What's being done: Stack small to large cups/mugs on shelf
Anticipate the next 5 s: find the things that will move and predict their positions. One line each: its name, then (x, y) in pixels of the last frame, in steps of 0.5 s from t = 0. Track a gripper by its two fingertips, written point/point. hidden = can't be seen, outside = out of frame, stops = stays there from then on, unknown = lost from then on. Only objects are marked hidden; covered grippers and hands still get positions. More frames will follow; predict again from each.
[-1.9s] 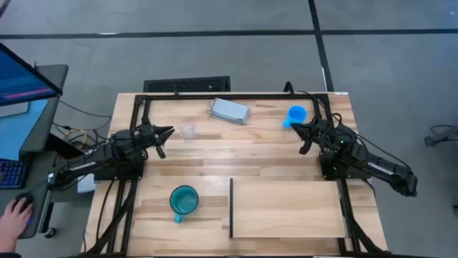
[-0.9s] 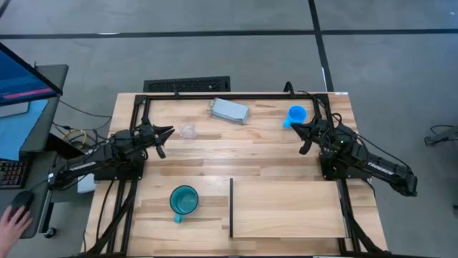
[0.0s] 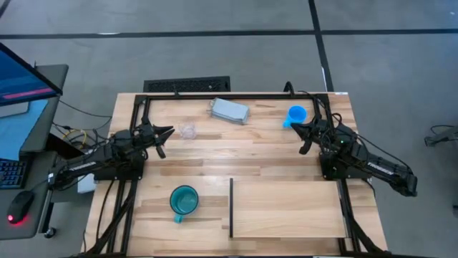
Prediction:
robot's right gripper: (291, 124)/(291, 124) (291, 124)/(291, 124) (291, 125)/(291, 124) (291, 124)/(291, 124) (291, 124)/(291, 124) (291, 124)/(291, 124) (291, 124)/(291, 124) (294, 118)/(295, 117) (295, 117)/(296, 116) (297, 115)/(299, 111) (295, 117)/(299, 112)

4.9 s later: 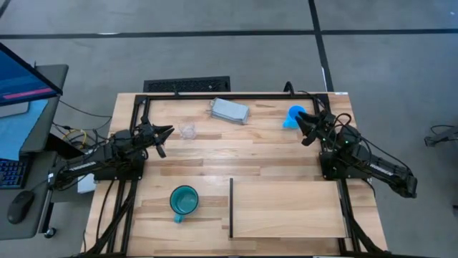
robot's right gripper: (296, 117)/(299, 112) (301, 116)/(306, 106) (301, 113)/(307, 103) (295, 111)/(301, 102) (291, 109)/(298, 100) (292, 102)/(300, 95) (284, 107)/(292, 99) stops

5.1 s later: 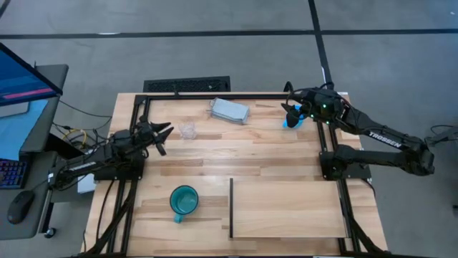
robot's left gripper: (171, 124)/(174, 128) (170, 122)/(174, 128) (174, 126)/(177, 133) (178, 132)/(179, 140) (182, 149)/(182, 157) (185, 166)/(185, 174) (184, 185)/(186, 192) (186, 186)/(187, 193) (186, 184)/(188, 192) (180, 188)/(182, 195) (183, 189)/(183, 189)

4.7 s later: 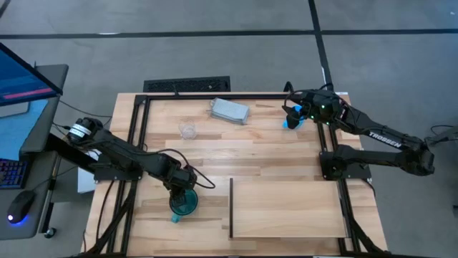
teal mug: (183, 203) (190, 196) (204, 179) (223, 171) (244, 175) (257, 188) (258, 198) (255, 204) (252, 208) (249, 207) (247, 206)
robot's left gripper: (181, 189)/(182, 192) (186, 185)/(186, 186) (198, 169)/(198, 169) (208, 159)/(208, 159) (237, 162)/(237, 162) (251, 178)/(251, 178) (249, 192)/(250, 192) (242, 198)/(243, 199) (245, 200)/(245, 200) (248, 200)/(248, 200) (237, 196)/(237, 196)

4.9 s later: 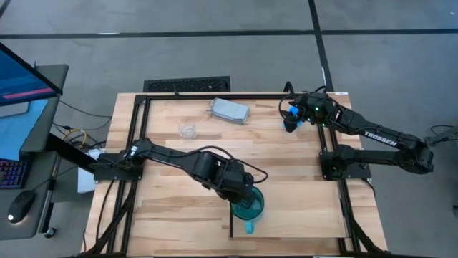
robot's left gripper: (237, 197)/(238, 197) (231, 191)/(232, 192) (233, 192)/(234, 192) (237, 193)/(239, 194) (237, 191)/(239, 192) (237, 192)/(239, 193) (237, 193)/(239, 194) (237, 193)/(239, 195) (237, 194)/(239, 195) (238, 195)/(245, 199) (234, 178)/(242, 183)

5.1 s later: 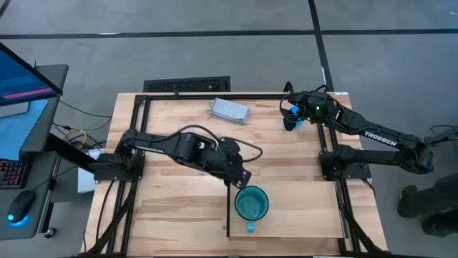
robot's left gripper: (235, 169)/(242, 174) (239, 138)/(245, 147) (207, 114)/(213, 123) (207, 120)/(210, 130) (200, 122)/(202, 131) (190, 112)/(195, 118) (195, 116)/(199, 123) stops
robot's right gripper: (280, 109)/(288, 101) (279, 108)/(287, 100) (282, 100)/(290, 93) (281, 99)/(290, 92) (288, 113)/(297, 105) (296, 114)/(306, 106) (295, 112)/(305, 105) (292, 115)/(301, 108) (291, 116)/(300, 108) (291, 115)/(300, 107) (295, 119)/(305, 112)

